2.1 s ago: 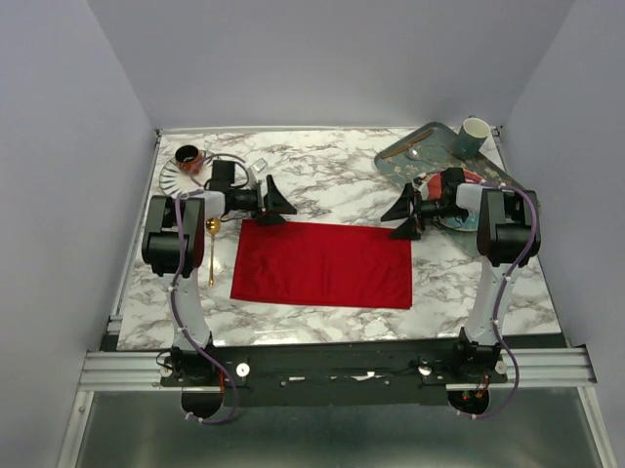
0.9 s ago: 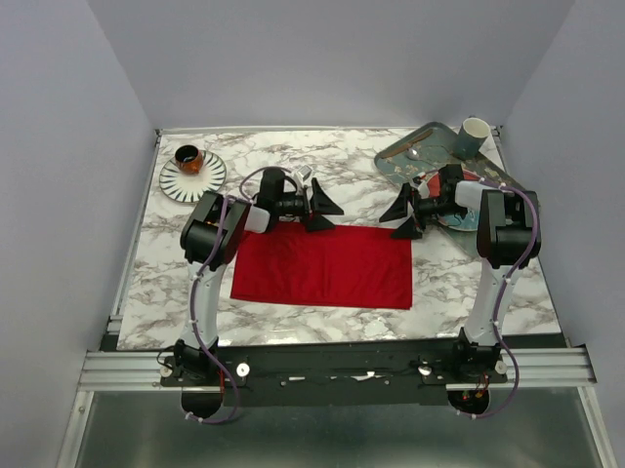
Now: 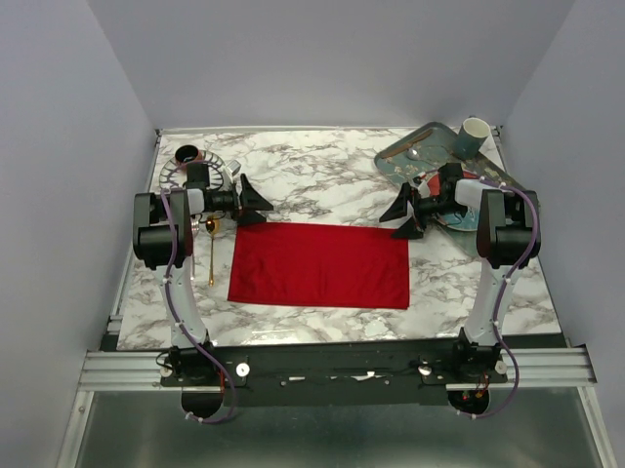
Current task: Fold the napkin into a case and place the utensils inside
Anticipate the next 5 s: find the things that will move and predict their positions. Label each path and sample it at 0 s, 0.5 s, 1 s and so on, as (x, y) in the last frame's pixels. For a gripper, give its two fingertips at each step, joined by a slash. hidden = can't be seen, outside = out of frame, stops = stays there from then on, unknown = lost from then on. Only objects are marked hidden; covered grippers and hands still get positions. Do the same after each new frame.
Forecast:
robot's left gripper: (264, 218)/(272, 207) (274, 200)/(293, 202) (260, 254)/(263, 257) (260, 250)/(262, 252) (264, 217)/(272, 226) (233, 212)/(247, 217) (240, 223)/(250, 226) (242, 227)/(247, 229) (241, 221)/(241, 221) (268, 214)/(268, 214) (310, 244)/(310, 244)
robot's right gripper: (381, 221)/(392, 237) (386, 216)/(398, 227) (377, 224)/(389, 224) (386, 252)/(397, 251) (386, 257)/(398, 255) (389, 246)/(404, 244) (394, 249)/(410, 248) (394, 250)/(410, 249) (395, 249)/(412, 249) stops

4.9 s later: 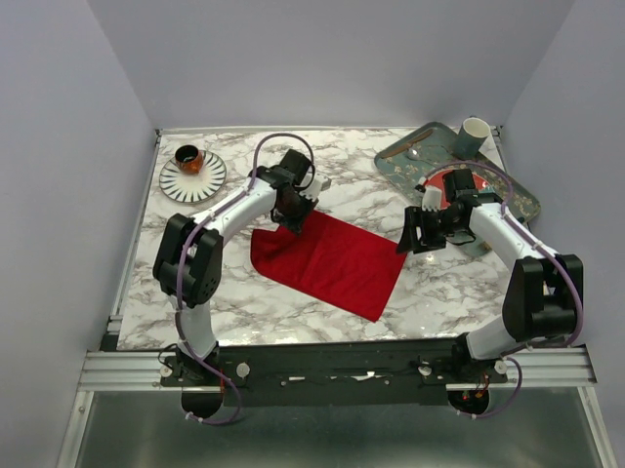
red cloth napkin: (329, 262) (340, 266) (346, 270) (350, 272) (352, 273) (353, 275) (353, 274) (353, 272) (353, 270) (353, 269) (351, 263)
robot's left gripper: (299, 235)/(299, 235) (335, 248)/(335, 248) (358, 259)/(358, 259) (373, 271)/(373, 271) (381, 273)/(381, 273) (384, 275)/(384, 275) (388, 277)/(388, 277) (372, 267)/(384, 268) (309, 257)/(318, 276) (299, 286)/(298, 299) (297, 265)/(298, 270)
robot's right gripper: (397, 251)/(414, 251) (401, 251)/(418, 252) (403, 254)/(418, 256) (408, 262)/(410, 263) (405, 271)/(407, 271) (403, 272)/(405, 272) (403, 272)/(405, 272) (409, 266)/(412, 267) (404, 225)/(420, 225) (402, 242)/(413, 242) (402, 262)/(408, 263)

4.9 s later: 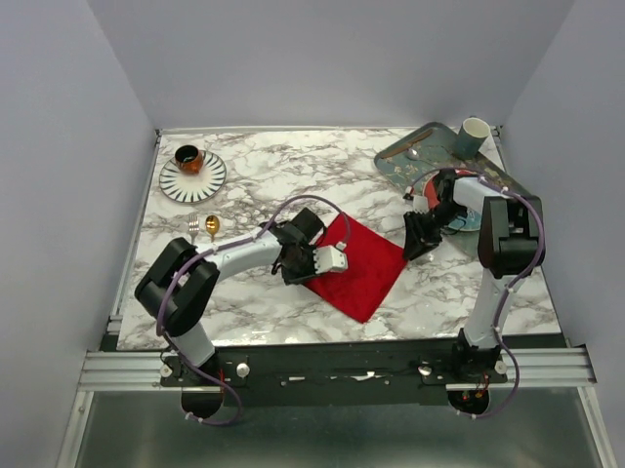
red cloth napkin: (353, 266) (341, 253) (341, 256) (341, 259) (342, 262) (343, 262) (343, 262) (343, 262) (335, 264) stops
robot's left gripper: (298, 277)/(299, 282) (282, 219)/(287, 232) (283, 215)/(293, 224) (295, 220)/(305, 223) (287, 196)/(306, 208) (304, 141)/(323, 147) (330, 212)/(342, 202) (332, 226)/(343, 214) (320, 228)/(330, 215) (318, 228)/(328, 215) (332, 216)/(343, 206)
robot's right gripper: (403, 258)/(410, 259) (386, 271)/(398, 274) (386, 241)/(394, 242) (389, 280)/(389, 280) (383, 253)/(399, 250) (356, 134)/(372, 130) (344, 201)/(353, 216) (341, 211)/(350, 228) (344, 212)/(352, 229) (342, 213)/(351, 229) (337, 203)/(346, 217)

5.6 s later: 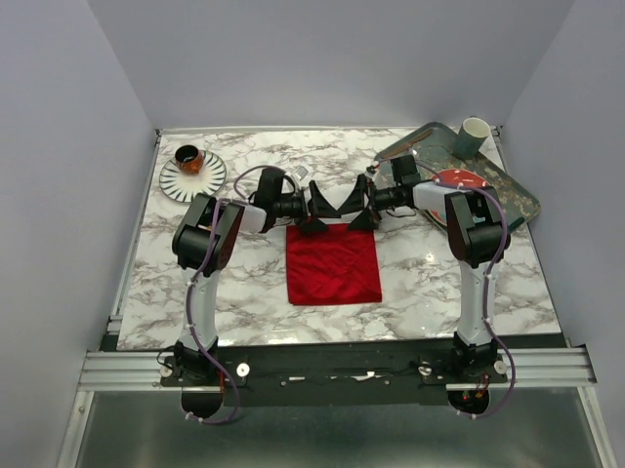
robot's left gripper: (327, 226)/(339, 214) (306, 226)/(317, 213) (295, 222)/(306, 210) (324, 216)/(335, 205) (309, 226)/(320, 212) (306, 229)/(318, 216) (306, 229)/(318, 216) (305, 228)/(316, 215) (305, 227)/(316, 215) (305, 227)/(316, 215) (308, 207)/(319, 200)
robot's right gripper: (338, 214)/(348, 228) (341, 216)/(352, 230) (342, 211)/(354, 224) (337, 218)/(349, 233) (335, 220)/(348, 233) (338, 245)/(350, 257) (341, 274)/(354, 285) (343, 276)/(353, 286) (344, 280)/(351, 291) (343, 285)/(349, 297) (339, 248)/(345, 255)

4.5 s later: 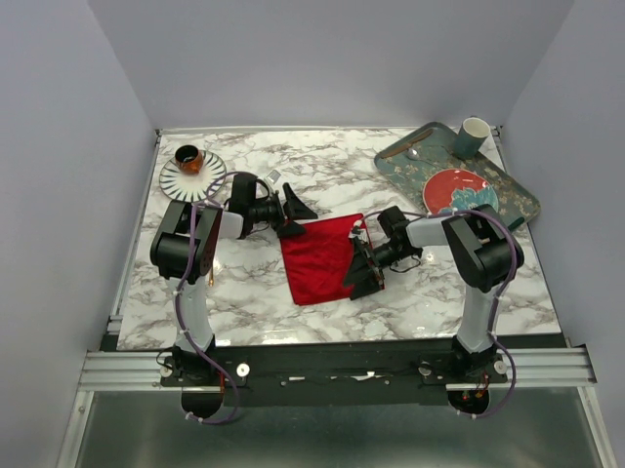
red cloth napkin: (330, 260) (330, 260) (331, 259) (333, 258) (334, 257) (334, 257) (334, 258) (337, 261) (339, 264) stops
robot's left gripper: (305, 227)/(316, 215) (308, 207)/(319, 200) (316, 215)/(326, 205) (306, 228)/(316, 215) (297, 228)/(312, 224) (290, 263)/(288, 281) (299, 263)/(297, 271) (309, 282)/(309, 288) (315, 287)/(315, 303) (317, 310)/(312, 321) (331, 311)/(326, 319)
robot's right gripper: (343, 285)/(349, 297) (338, 243)/(345, 250) (330, 212)/(342, 224) (335, 213)/(347, 228) (333, 206)/(345, 212) (352, 235)/(368, 234) (367, 252)/(379, 250) (374, 252)/(387, 250) (374, 233)/(387, 229) (372, 236)/(385, 232) (372, 238)/(385, 234)

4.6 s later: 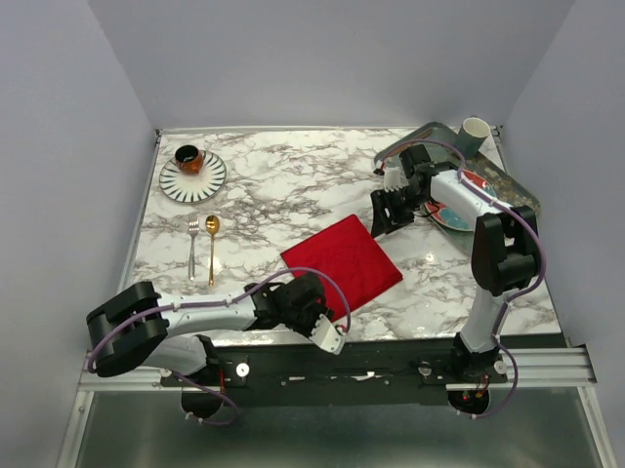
robot's left gripper: (320, 312)/(315, 323) (330, 311)/(326, 319) (331, 304)/(327, 313) (331, 298)/(331, 299) (338, 276)/(338, 276) (347, 229)/(347, 229) (343, 225)/(343, 225) (343, 221)/(343, 221) (343, 221)/(343, 221) (323, 194)/(329, 201) (319, 250)/(326, 249)
robot's right gripper: (372, 236)/(385, 233) (372, 238)/(385, 234) (371, 238)/(385, 235) (371, 239)/(384, 236) (373, 237)/(387, 234) (381, 226)/(395, 225) (380, 227)/(393, 227) (380, 232)/(392, 232) (380, 235)/(392, 235) (380, 231)/(391, 231) (350, 261)/(356, 262)

